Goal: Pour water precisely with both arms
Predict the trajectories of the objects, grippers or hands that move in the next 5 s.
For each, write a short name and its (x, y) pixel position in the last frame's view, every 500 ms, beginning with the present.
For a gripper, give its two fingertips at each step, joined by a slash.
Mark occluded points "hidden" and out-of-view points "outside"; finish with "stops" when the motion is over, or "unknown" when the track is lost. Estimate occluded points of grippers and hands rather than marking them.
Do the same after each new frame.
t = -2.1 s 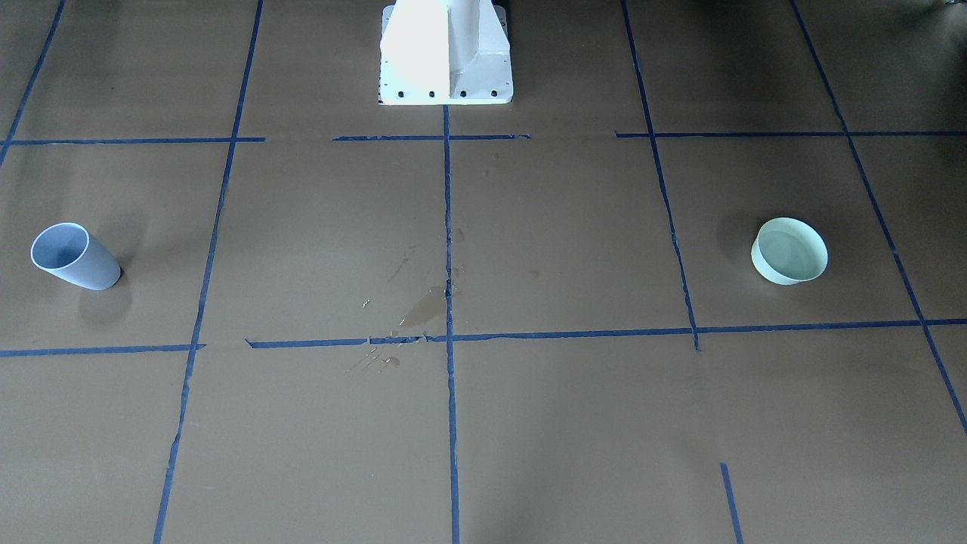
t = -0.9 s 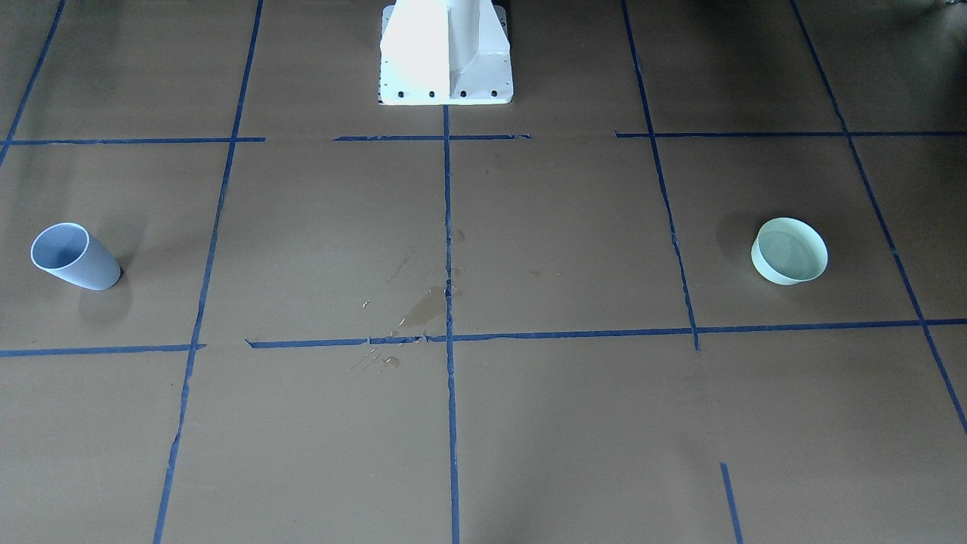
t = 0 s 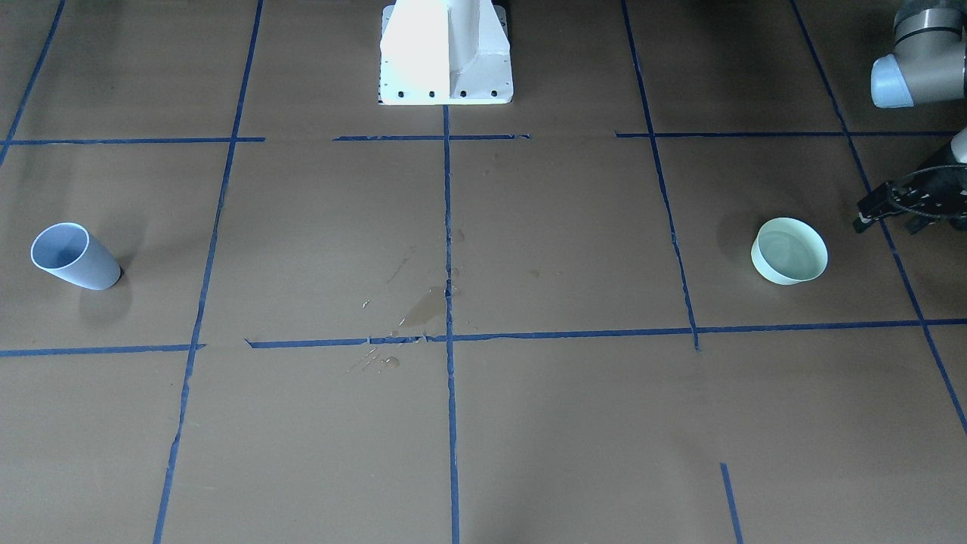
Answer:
pale green bowl: (789, 251) (789, 251) (789, 251) (773, 247) (744, 245) (654, 254) (563, 264) (472, 273) (459, 274) (447, 274) (446, 274)
robot's left gripper: (905, 228)/(856, 227) (847, 237)/(807, 240) (817, 240)/(779, 244) (787, 238)/(784, 239) (773, 245)/(772, 245) (720, 268)/(719, 268) (598, 269)/(597, 269) (504, 265)/(502, 265) (473, 269)/(472, 270) stops

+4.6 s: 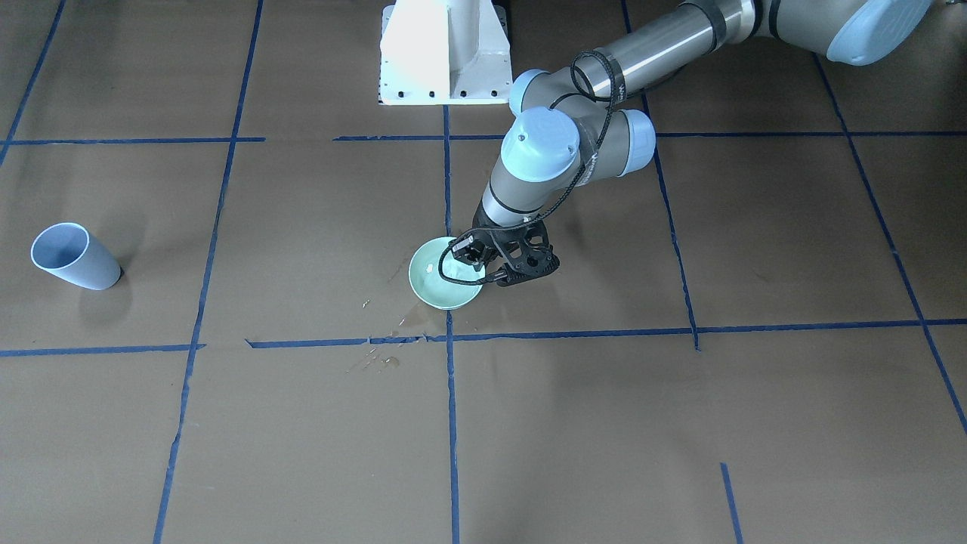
robot's left gripper: (475, 266)/(474, 267) (478, 264)/(474, 265) (504, 260)/(463, 270) (600, 251)/(549, 255) (759, 215)/(699, 213) (963, 182)/(895, 174) outside outside stops
robot's right gripper: outside outside outside outside outside outside (42, 204)/outside (101, 191)/(31, 199) (109, 187)/(44, 191) (107, 208)/(44, 208) (105, 218)/(44, 215)

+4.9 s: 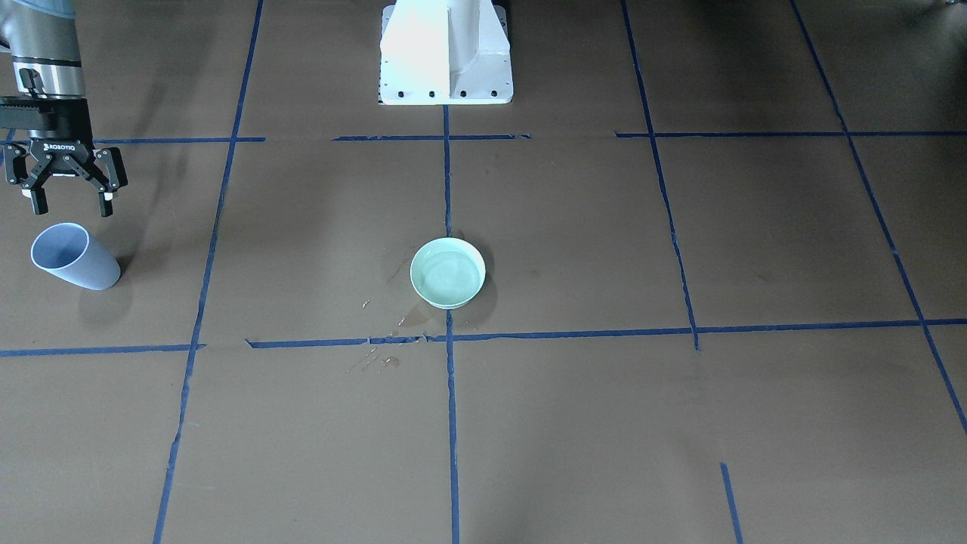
light blue cup: (76, 257) (76, 257) (76, 257) (76, 257) (74, 257) (72, 258) (75, 258) (81, 257) (102, 258) (163, 262) (221, 261)
robot's right gripper: (105, 216)/(45, 214) (107, 231)/(48, 226) (112, 247)/(54, 243) (116, 258)/(58, 252) (118, 264)/(59, 258) (105, 268)/(45, 261) (103, 272)/(45, 264) (108, 276)/(56, 270) (119, 271)/(64, 265) (179, 276)/(122, 272) (266, 283)/(211, 278)

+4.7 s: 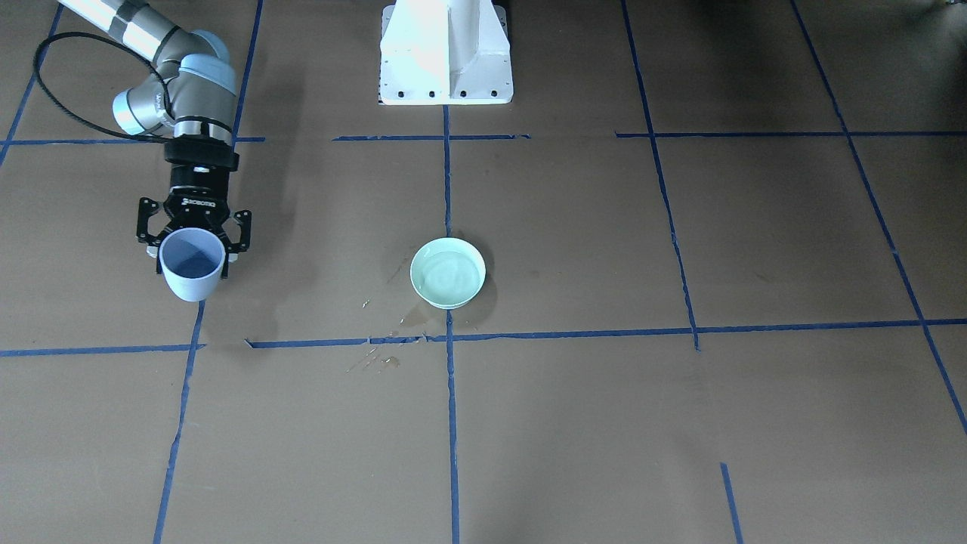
light blue cup: (192, 264) (248, 259) (305, 253) (361, 247) (365, 245) (365, 240) (367, 238) (368, 237) (372, 235) (384, 230) (391, 229)
robot's right gripper: (218, 279)/(161, 275) (311, 283)/(259, 277) (374, 269)/(330, 259) (386, 264)/(351, 251) (377, 263)/(353, 248) (373, 257)/(362, 242) (372, 254)/(367, 238) (372, 254)/(368, 238) (375, 252)/(370, 236) (386, 249)/(379, 232) (409, 246)/(388, 231)

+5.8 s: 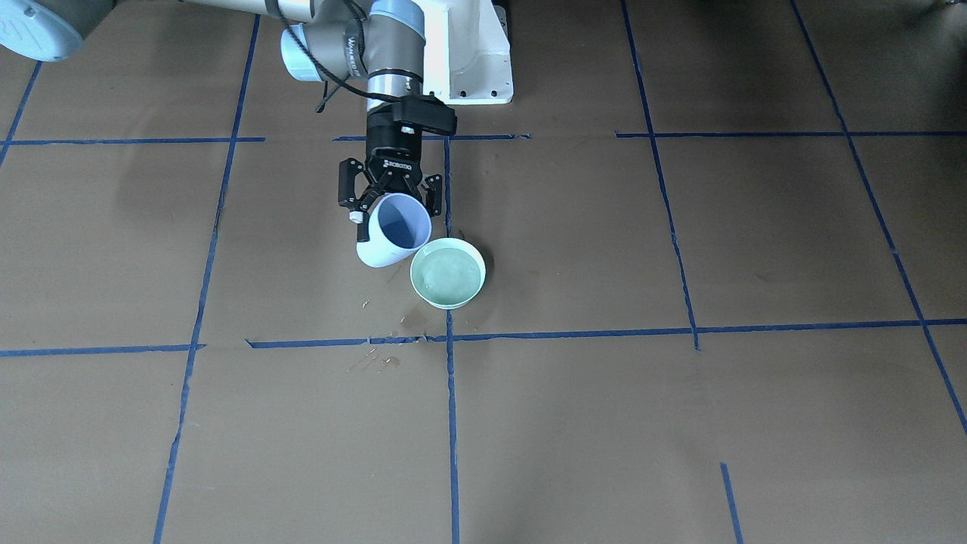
light blue cup: (394, 230) (310, 216) (223, 209) (136, 220) (88, 226) (80, 235) (84, 242) (83, 247) (81, 250) (80, 255) (80, 260)
robot's right gripper: (412, 247)/(365, 242) (354, 233)/(297, 232) (254, 223)/(194, 223) (174, 235)/(117, 237) (121, 239)/(65, 241) (114, 247)/(59, 248) (121, 254)/(66, 255) (112, 261)/(56, 261) (110, 261)/(53, 262) (110, 261)/(50, 261) (106, 260)/(40, 260)

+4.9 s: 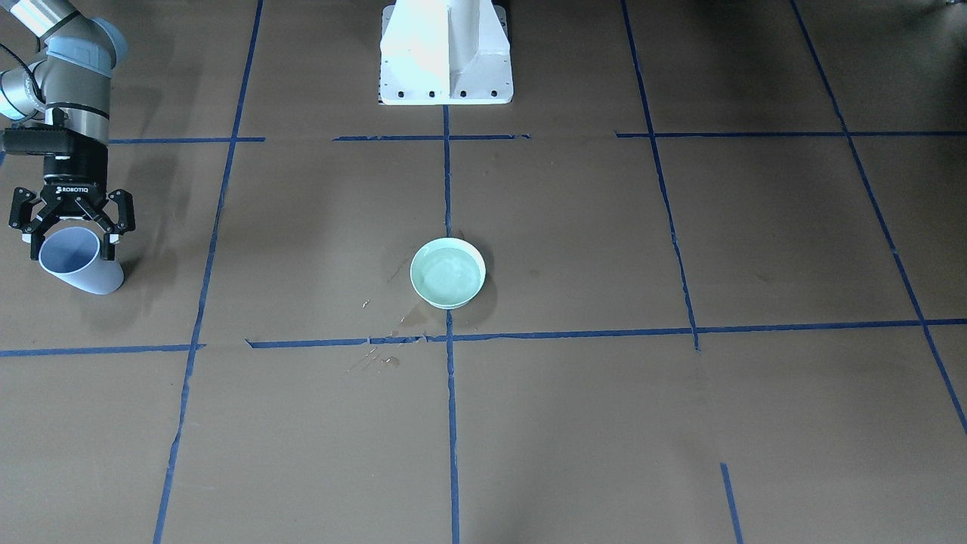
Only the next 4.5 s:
robot's left gripper: outside outside outside outside outside outside outside (955, 211)/(899, 210) (765, 249)/(711, 249) (589, 260)/(537, 266)
robot's right gripper: (107, 260)/(41, 260) (95, 262)/(28, 262) (71, 264)/outside (24, 277)/outside outside outside outside outside stops

